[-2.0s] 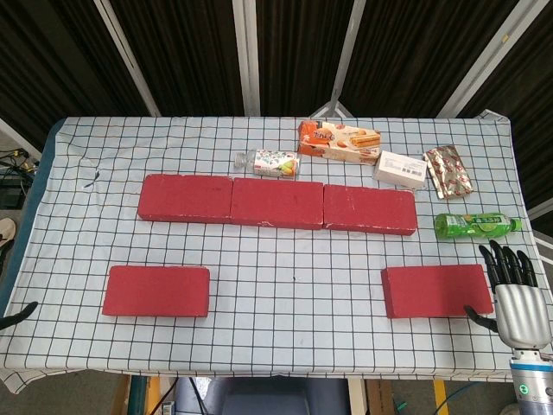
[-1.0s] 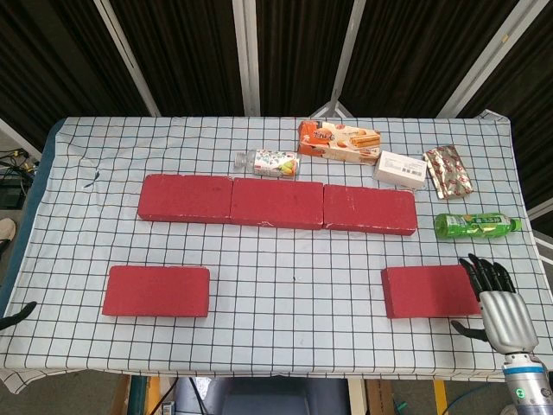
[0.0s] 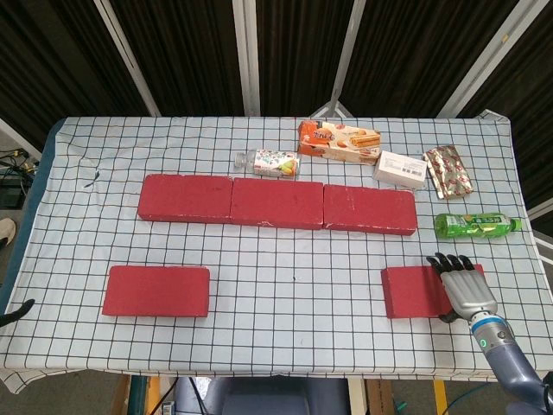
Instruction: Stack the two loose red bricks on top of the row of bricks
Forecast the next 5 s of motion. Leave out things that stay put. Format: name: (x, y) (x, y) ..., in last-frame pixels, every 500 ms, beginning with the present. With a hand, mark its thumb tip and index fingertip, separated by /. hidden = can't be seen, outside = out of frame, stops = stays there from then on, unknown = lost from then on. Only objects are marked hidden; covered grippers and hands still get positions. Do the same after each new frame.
red brick: (436, 291) (436, 291) (436, 291) (434, 287) (429, 279) (411, 244) (372, 210) (341, 195) (332, 194) stops
left robot hand: (33, 301)/(6, 239) (39, 302)/(13, 240) (40, 302)/(17, 240) (39, 302)/(14, 240) (40, 302)/(15, 240) (39, 297)/(13, 237) (34, 292)/(7, 232) (32, 288)/(5, 229) (35, 287)/(9, 228) stops
right robot hand: (440, 316)/(428, 258) (444, 319)/(431, 261) (445, 317)/(429, 260) (440, 314)/(423, 258) (435, 306)/(418, 250) (414, 272)/(397, 216) (368, 234)/(357, 180) (338, 215)/(329, 164) (331, 213)/(322, 164) stops

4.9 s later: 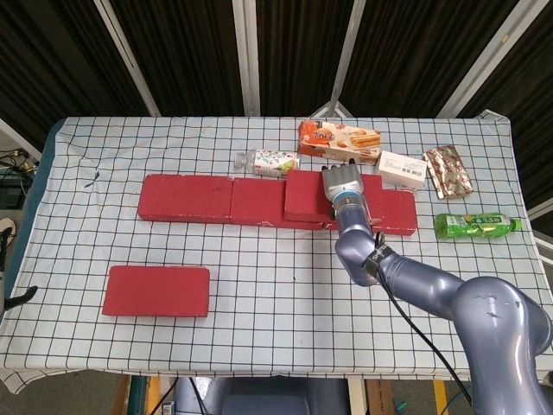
left robot hand: (36, 288)/(10, 228) (37, 288)/(11, 229) (36, 288)/(11, 229) (36, 288)/(10, 229) (35, 288)/(10, 229) (35, 288)/(10, 229) (35, 287)/(9, 228) (58, 294)/(40, 232) (81, 303)/(78, 239) (105, 307)/(116, 245) (135, 311)/(152, 253)
right robot hand: (334, 217)/(324, 167) (334, 218)/(324, 168) (334, 219)/(324, 169) (332, 218)/(323, 168) (331, 218)/(322, 168) (332, 218)/(323, 167) (344, 187)/(339, 123) (438, 235)/(459, 167) (475, 315)/(504, 251) (460, 329)/(480, 264) (464, 326)/(485, 263)

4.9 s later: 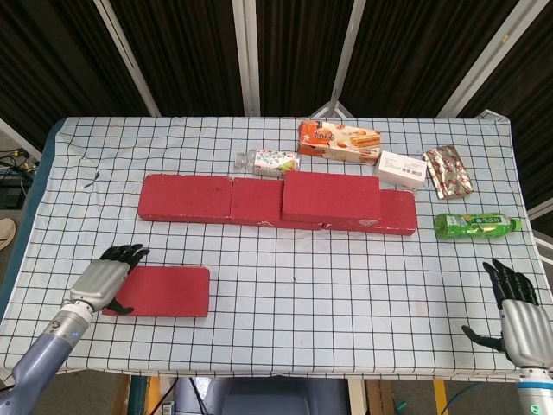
red brick: (157, 291) (157, 291) (158, 290) (158, 289) (159, 288) (158, 285) (160, 266) (168, 209) (184, 173) (201, 181) (214, 185)
left robot hand: (132, 310)/(149, 251) (147, 317)/(167, 261) (146, 317)/(166, 261) (146, 316)/(165, 261) (144, 315)/(163, 261) (145, 312)/(163, 258) (146, 293)/(163, 238) (150, 238)/(169, 180) (165, 197)/(185, 145) (184, 201)/(206, 154) (197, 204)/(219, 158)
right robot hand: (463, 327)/(484, 264) (467, 325)/(489, 262) (468, 325)/(492, 261) (470, 324)/(496, 261) (472, 324)/(499, 262) (472, 324)/(499, 262) (473, 323)/(501, 261) (477, 320)/(507, 260) (483, 314)/(515, 256) (480, 305)/(509, 246) (480, 305)/(509, 246)

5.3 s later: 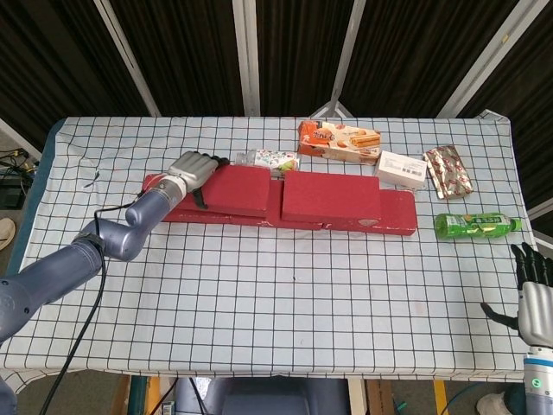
red brick: (223, 189) (232, 192) (233, 192) (234, 194) (234, 192) (236, 191) stops
left robot hand: (206, 207)/(229, 163) (216, 209)/(239, 165) (218, 209)/(240, 165) (219, 211)/(241, 168) (219, 210)/(240, 165) (222, 210)/(241, 164) (223, 211)/(242, 165) (223, 213)/(243, 165) (225, 212)/(245, 163) stops
right robot hand: (482, 304)/(512, 246) (484, 303)/(515, 245) (485, 303)/(518, 245) (486, 302)/(521, 245) (487, 302)/(522, 244) (487, 302)/(523, 244) (488, 302)/(523, 245) stops

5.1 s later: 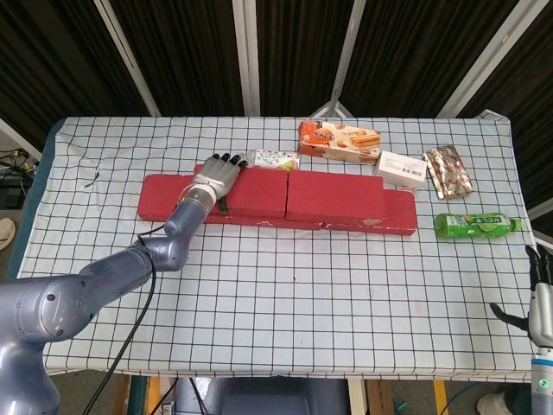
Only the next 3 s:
left robot hand: (227, 212)/(247, 163) (195, 202)/(208, 159) (159, 203)/(167, 170) (160, 211)/(167, 181) (177, 217)/(186, 185) (183, 217)/(192, 185) (179, 219)/(187, 189)

